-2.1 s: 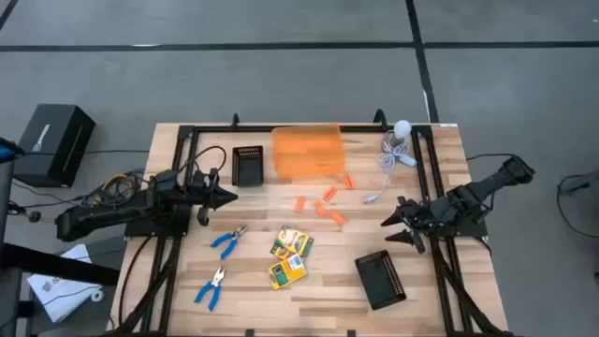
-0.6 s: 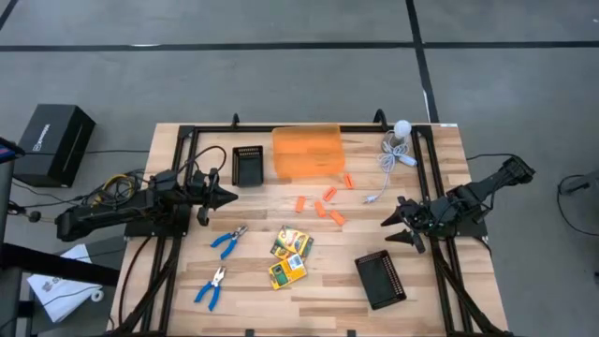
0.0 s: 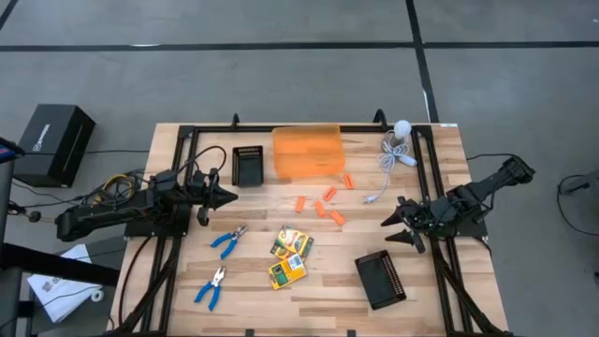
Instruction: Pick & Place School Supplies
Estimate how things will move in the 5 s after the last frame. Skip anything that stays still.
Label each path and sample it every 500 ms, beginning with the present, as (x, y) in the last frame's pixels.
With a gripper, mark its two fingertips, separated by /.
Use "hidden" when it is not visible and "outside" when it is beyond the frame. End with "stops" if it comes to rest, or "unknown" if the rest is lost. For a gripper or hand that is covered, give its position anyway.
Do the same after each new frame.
robot's left gripper: (239, 198)/(239, 198) (239, 197)/(238, 197) (238, 193)/(238, 193) (228, 179)/(228, 180) (229, 178)/(229, 178) (219, 161)/(219, 162) (259, 204)/(259, 204) (235, 243)/(235, 243) (231, 246)/(231, 246) (223, 245)/(223, 245) (220, 240)/(221, 244)
robot's right gripper: (385, 238)/(381, 225) (385, 238)/(381, 225) (384, 237)/(380, 225) (386, 221)/(381, 207) (403, 207)/(395, 192) (430, 149)/(421, 144) (433, 133)/(426, 125) (429, 138)/(422, 128) (436, 133)/(428, 124) (437, 131)/(429, 122) (430, 130)/(425, 119)

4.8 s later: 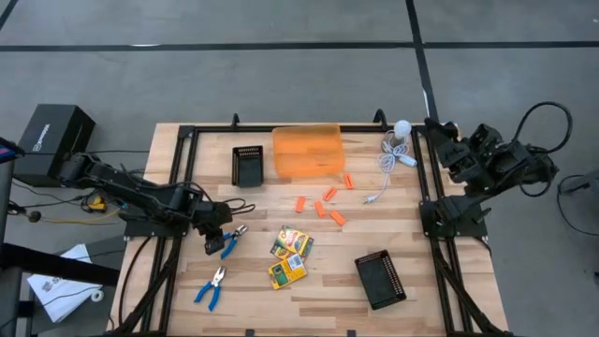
blue-handled pliers: (229, 241) (229, 239) (230, 242) (230, 241) (247, 214) (251, 179) (247, 164) (248, 167) stops
robot's left gripper: (223, 241)/(223, 242) (220, 235)/(222, 242) (222, 237)/(224, 243) (224, 239)/(225, 241) (250, 218)/(251, 219) (248, 177)/(249, 178) (244, 166)/(246, 166) (245, 168)/(249, 169) (251, 160)/(255, 163) (232, 227)/(233, 229) (207, 269)/(209, 272)
robot's right gripper: (431, 130)/(425, 120) (431, 129)/(425, 118) (431, 129)/(425, 118) (432, 128)/(427, 117) (438, 124)/(433, 112) (443, 120)/(437, 110) (443, 120)/(437, 110) (445, 119)/(439, 108) (450, 116)/(443, 105) (454, 113)/(448, 100) (444, 121)/(440, 107)

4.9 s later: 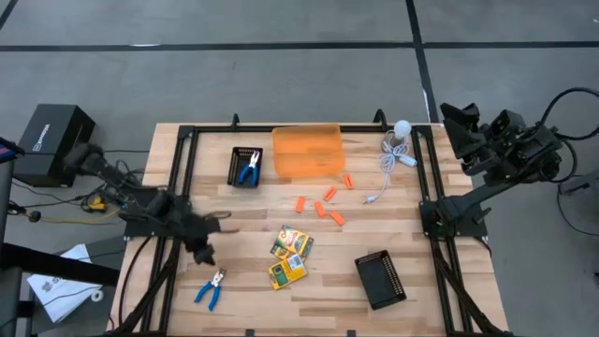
blue-handled pliers: (212, 288) (212, 288) (212, 288) (212, 291) (212, 292) (252, 222) (249, 188) (247, 165) stops
robot's left gripper: (211, 263)/(213, 266) (208, 282)/(213, 286) (200, 290)/(205, 295) (201, 292)/(206, 296) (209, 291)/(210, 292) (254, 227)/(254, 227) (252, 173)/(253, 173) (244, 176)/(245, 176) (244, 170)/(247, 171) (252, 151)/(258, 153) (264, 145)/(262, 149)
robot's right gripper: (445, 120)/(441, 106) (440, 124)/(437, 109) (441, 124)/(437, 110) (439, 126)/(435, 112) (439, 125)/(435, 112) (441, 123)/(437, 110) (443, 122)/(439, 109) (447, 119)/(443, 106) (447, 119)/(443, 105) (448, 118)/(443, 105) (417, 139)/(414, 127)

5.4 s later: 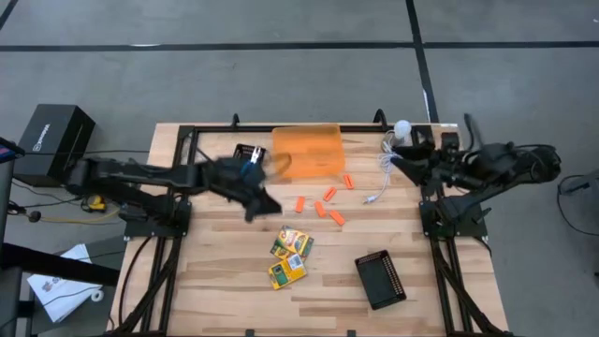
robot's left gripper: (281, 209)/(282, 213) (277, 254)/(278, 258) (277, 259)/(279, 263) (277, 261)/(279, 265) (276, 260)/(278, 265) (288, 208)/(289, 212) (252, 161)/(251, 166) (241, 170)/(238, 176) (242, 176)/(239, 182) stops
robot's right gripper: (392, 158)/(393, 148) (390, 162)/(391, 153) (395, 162)/(394, 152) (397, 161)/(396, 151) (402, 158)/(400, 148) (384, 176)/(384, 166) (334, 237)/(336, 227) (299, 274)/(304, 269) (299, 271)/(306, 266) (301, 266)/(308, 261) (302, 264)/(310, 260)

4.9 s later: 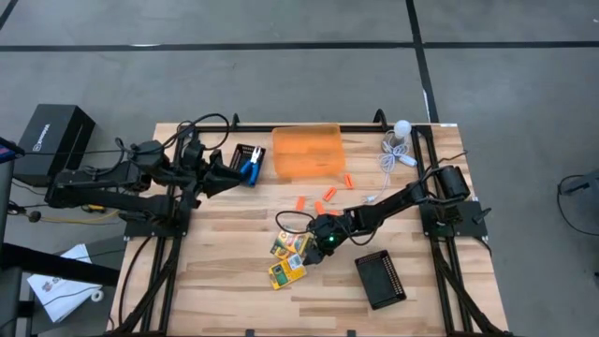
yellow crayon box with white label: (287, 271) (287, 271) (287, 271) (287, 271) (287, 271) (287, 271) (287, 271) (284, 272) (272, 278) (255, 265) (281, 245)
robot's right gripper: (303, 265)/(310, 261) (297, 262)/(304, 257) (275, 244)/(274, 243) (323, 271)/(328, 257) (307, 280)/(314, 269) (303, 274)/(311, 267) (301, 270)/(309, 264) (292, 266)/(300, 262) (276, 274)/(283, 270) (265, 252)/(265, 252) (313, 231)/(313, 231)

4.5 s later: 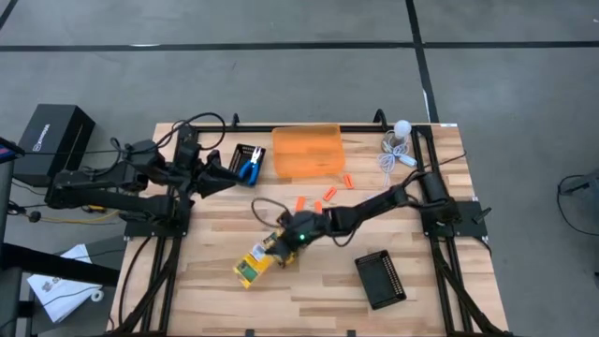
yellow crayon box with white label: (255, 265) (281, 245) (308, 225) (322, 203) (318, 178) (313, 153) (312, 143) stops
robot's left gripper: (238, 177)/(234, 183) (234, 174)/(229, 180) (234, 171)/(229, 177) (236, 171)/(232, 177) (238, 170)/(233, 176) (238, 168)/(235, 173) (247, 177)/(246, 182) (269, 218)/(268, 224) (274, 236)/(273, 242) (280, 231)/(280, 235) (280, 230)/(280, 231)
robot's right gripper: (265, 252)/(265, 252) (313, 231)/(313, 231) (359, 232)/(359, 232) (322, 174)/(322, 174) (314, 139)/(314, 139) (312, 128)/(317, 127) (309, 149)/(313, 147) (314, 211)/(321, 208) (301, 244)/(308, 245) (300, 234)/(305, 234) (301, 231)/(306, 231)

